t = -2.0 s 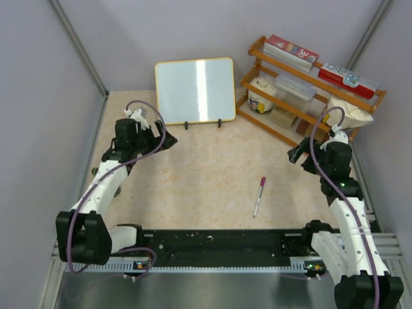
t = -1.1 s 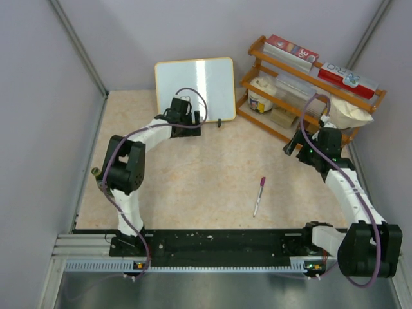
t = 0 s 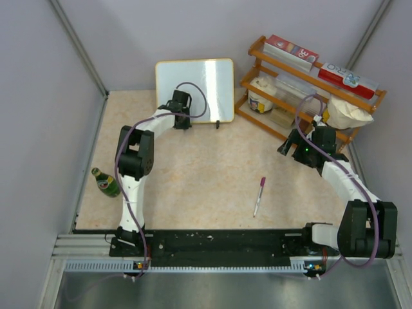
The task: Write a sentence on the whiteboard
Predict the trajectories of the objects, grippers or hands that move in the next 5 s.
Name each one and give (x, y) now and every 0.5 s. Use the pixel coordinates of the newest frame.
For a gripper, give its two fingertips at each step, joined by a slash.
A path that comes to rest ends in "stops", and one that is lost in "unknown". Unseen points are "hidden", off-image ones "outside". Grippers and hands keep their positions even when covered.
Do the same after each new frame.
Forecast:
yellow-framed whiteboard: (195, 91) (192, 105) (193, 125) (198, 137) (201, 139) (201, 139) (201, 139) (201, 139) (201, 139) (202, 139) (205, 139)
robot's left gripper: (184, 128)/(185, 128) (181, 143)/(182, 143) (185, 168)/(187, 168) (193, 181)/(195, 181) (189, 192)/(205, 194) (175, 169)/(194, 167) (149, 157)/(165, 149) (151, 155)/(166, 147) (149, 152)/(163, 144) (159, 151)/(171, 145) (169, 151)/(177, 147)
robot's right gripper: (279, 150)/(297, 158) (276, 150)/(294, 157) (275, 156)/(293, 162) (274, 163)/(291, 169) (272, 163)/(288, 168) (252, 165)/(269, 164) (236, 172)/(249, 170) (228, 174)/(237, 172) (230, 176)/(231, 176) stops

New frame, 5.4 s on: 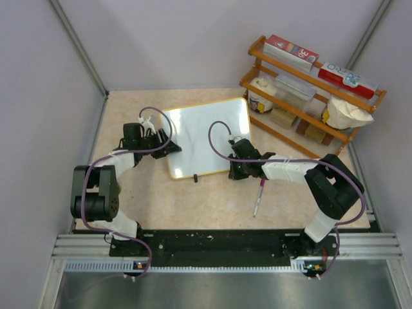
yellow-framed whiteboard: (207, 138) (207, 138) (207, 138) (210, 142) (214, 146) (217, 149) stops
robot's left gripper: (175, 152)/(181, 149) (175, 157)/(185, 153) (163, 153)/(177, 149) (152, 145)/(168, 142) (152, 146)/(168, 144) (151, 143)/(168, 141) (161, 158)/(175, 157) (160, 169)/(174, 168) (163, 168)/(177, 167) (164, 167)/(177, 166) (167, 164)/(181, 164)
robot's right gripper: (231, 176)/(231, 176) (231, 176)/(231, 176) (231, 176)/(232, 176) (235, 179)/(236, 179) (241, 186)/(242, 186) (239, 186)/(253, 183) (234, 176)/(256, 171) (253, 180)/(275, 178) (256, 188)/(266, 187) (256, 193)/(260, 193) (255, 189)/(255, 189)

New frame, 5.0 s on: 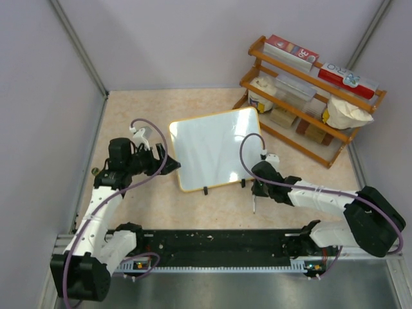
white marker with magenta cap: (256, 194) (267, 188) (271, 178) (262, 170) (260, 168) (252, 168) (239, 173) (236, 180) (236, 183) (239, 182) (245, 178)
robot's left gripper: (166, 165)/(180, 164) (178, 163)/(191, 165) (211, 166)/(220, 170) (247, 175)/(253, 179) (261, 183)/(262, 183) (251, 182)/(251, 182) (235, 189)/(235, 189) (232, 196)/(232, 196) (232, 198)/(232, 198) (231, 195)/(231, 201) (235, 192)/(235, 197)
robot's right gripper: (254, 189)/(254, 189) (274, 196)/(274, 196) (271, 170)/(271, 171) (260, 162)/(261, 162) (261, 163)/(261, 163) (253, 165)/(267, 166) (244, 179)/(252, 172) (238, 184)/(239, 177) (231, 186)/(231, 183) (236, 183)/(236, 182) (239, 177)/(240, 176)

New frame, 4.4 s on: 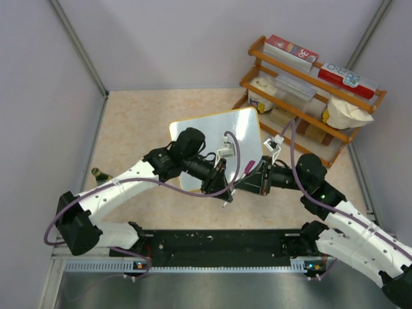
white marker with magenta cap: (238, 183) (245, 178) (245, 178) (246, 179) (245, 181) (245, 182) (246, 179) (249, 174) (245, 163) (245, 155) (248, 152)
robot's left gripper: (232, 196)/(232, 199) (234, 192)/(234, 198) (235, 195)/(235, 195) (231, 200)/(231, 200) (230, 201)/(230, 201) (230, 202)/(230, 202) (226, 187)/(229, 198) (199, 166)/(209, 173) (179, 158)/(195, 164) (171, 163)/(189, 167) (159, 161)/(178, 160)
robot's right gripper: (233, 184)/(234, 183) (239, 178)/(240, 178) (239, 177)/(240, 176) (234, 182)/(235, 179) (235, 189)/(237, 185) (235, 187)/(236, 186) (240, 182)/(240, 182) (244, 176)/(245, 176) (238, 161)/(239, 161) (241, 154)/(242, 154) (242, 150)/(243, 150)

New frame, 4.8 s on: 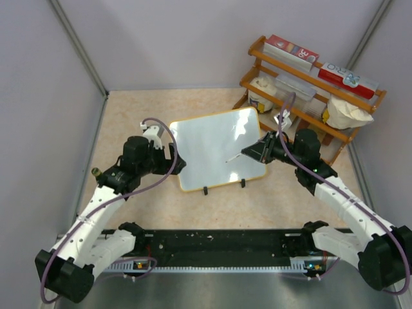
yellow-framed whiteboard: (218, 149) (218, 149) (218, 149) (218, 149) (219, 150) (220, 151) (221, 153) (226, 157) (241, 173) (242, 177) (243, 179)
robot's left gripper: (165, 161)/(184, 163) (153, 166)/(169, 161) (159, 167)/(171, 161) (165, 158)/(175, 155) (183, 153)/(189, 153) (189, 158)/(190, 158) (191, 163)/(191, 163) (198, 175)/(198, 175) (208, 187)/(208, 187) (207, 190)/(208, 192) (198, 181)/(204, 186)

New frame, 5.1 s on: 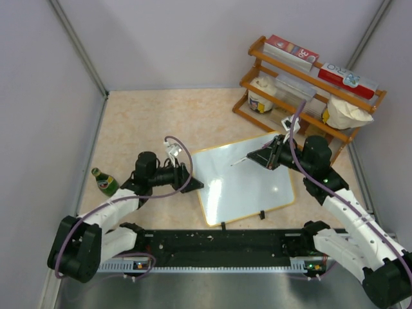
white marker with magenta cap: (252, 154) (252, 154) (253, 153) (253, 153) (253, 153) (252, 153) (252, 153) (247, 155) (243, 156) (238, 155) (232, 154)
robot's left gripper: (197, 180)/(203, 184) (184, 170)/(194, 175) (184, 173)/(194, 177) (184, 173)/(193, 177) (182, 172)/(192, 176) (183, 173)/(192, 176) (183, 174)/(193, 177) (185, 175)/(193, 178) (188, 175)/(195, 177) (199, 174)/(204, 176) (205, 175)/(205, 175)
robot's right gripper: (248, 154)/(249, 153) (249, 153)/(250, 153) (250, 153)/(251, 153) (249, 153)/(250, 152) (249, 152)/(250, 151) (248, 152)/(249, 152) (248, 152)/(249, 152) (242, 159)/(243, 159) (237, 156)/(238, 155) (233, 156)/(234, 155) (225, 156)/(226, 156)

